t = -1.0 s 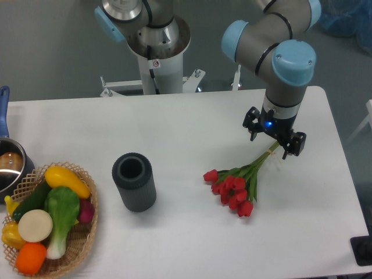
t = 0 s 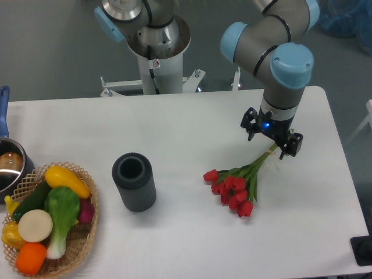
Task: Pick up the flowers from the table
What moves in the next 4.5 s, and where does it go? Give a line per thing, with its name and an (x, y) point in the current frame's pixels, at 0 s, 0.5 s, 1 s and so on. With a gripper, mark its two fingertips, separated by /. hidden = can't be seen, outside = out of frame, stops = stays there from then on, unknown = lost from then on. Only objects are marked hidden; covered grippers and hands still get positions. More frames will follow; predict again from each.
bunch of red tulips: (244, 177) (244, 177) (244, 177) (244, 177) (244, 177) (244, 177) (247, 178) (251, 178) (262, 177) (268, 174)
gripper: (282, 156)/(253, 139) (268, 155)/(241, 139) (269, 162)/(240, 151) (271, 178)/(242, 165) (262, 179)/(235, 164) (257, 178)/(237, 167) (251, 175)/(246, 173) (257, 176)/(253, 174) (271, 174)/(266, 172) (277, 173)/(271, 170)

